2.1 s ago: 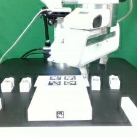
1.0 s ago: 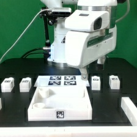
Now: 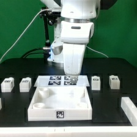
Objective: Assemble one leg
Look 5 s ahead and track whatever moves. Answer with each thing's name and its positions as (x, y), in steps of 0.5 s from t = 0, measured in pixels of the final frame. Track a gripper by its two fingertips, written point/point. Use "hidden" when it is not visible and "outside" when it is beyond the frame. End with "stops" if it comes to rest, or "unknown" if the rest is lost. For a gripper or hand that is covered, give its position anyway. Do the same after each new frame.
white square tabletop: (61, 103) (61, 103) (61, 103) (61, 103) (62, 103) (70, 106) (84, 111) (94, 114) (96, 115) stops
gripper: (75, 81)/(78, 71) (66, 85)/(65, 75) (64, 92)/(63, 81) (64, 93)/(63, 86) (63, 90)/(63, 89) (65, 91)/(65, 90) (83, 97)/(83, 96) (94, 100)/(93, 99) (94, 103)/(93, 97) (94, 106)/(92, 93) (98, 90)/(96, 79)

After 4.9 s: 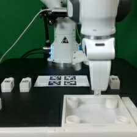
white table leg with tags: (115, 82) (115, 82) (115, 82) (115, 82) (115, 82) (115, 82) (115, 82) (115, 82) (115, 82) (115, 82) (115, 77)
gripper: (98, 93)/(96, 82) (96, 90)/(98, 80) (93, 86)/(107, 79) (105, 83)/(124, 80) (106, 84)/(125, 81) (111, 84)/(130, 82) (108, 84)/(127, 83) (108, 86)/(126, 85) (107, 86)/(125, 84) (110, 85)/(121, 84) (111, 85)/(119, 84)

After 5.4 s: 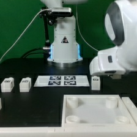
white table leg with tags: (116, 73) (119, 69) (121, 69) (121, 67) (118, 71) (118, 80) (116, 86) (119, 91) (119, 93) (122, 98) (124, 100)
gripper: (112, 76)/(121, 75) (115, 71)/(124, 70) (117, 68)/(127, 66) (118, 63)/(128, 61) (114, 68)/(124, 65) (114, 76)/(125, 74) (110, 80)/(121, 78) (114, 86)/(126, 83) (113, 87)/(126, 84) (116, 90)/(128, 88) (118, 92)/(130, 90)

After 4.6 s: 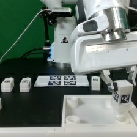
white table leg with tags: (122, 99) (124, 101) (125, 106) (125, 106) (124, 108) stops
gripper: (116, 90)/(128, 88) (118, 92)/(130, 90) (119, 98)/(131, 96) (119, 98)/(131, 96) (111, 100)/(136, 95) (110, 94)/outside (108, 95)/(135, 90) (110, 90)/(136, 82) (106, 95)/(134, 88) (107, 102)/(136, 95) (113, 102)/(136, 95)

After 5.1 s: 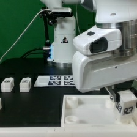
white square tabletop: (96, 115) (97, 114) (99, 114) stops
white table leg with tags: (125, 108) (125, 108) (124, 106) (123, 106) (125, 105) stops
gripper: (116, 101)/(133, 96) (118, 100)/(131, 97) (118, 96)/(131, 97) (118, 95)/(128, 99) (128, 94)/(132, 99) (129, 93)/(135, 101) (119, 93)/outside (114, 97)/outside (112, 98)/outside (119, 97)/(132, 96) (119, 96)/(133, 98)

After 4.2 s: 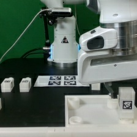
white table leg with tags: (127, 105) (127, 105) (126, 105) (127, 105) (128, 105) (129, 105) (130, 106) (128, 105) (127, 105) stops
gripper: (114, 98)/outside (118, 97)/(132, 96) (121, 96)/(133, 99) (125, 95)/(133, 100) (123, 94)/(136, 103) (115, 95)/outside (114, 98)/outside (115, 100)/outside (120, 99)/(133, 98) (120, 99)/(134, 100) (122, 97)/(132, 101)

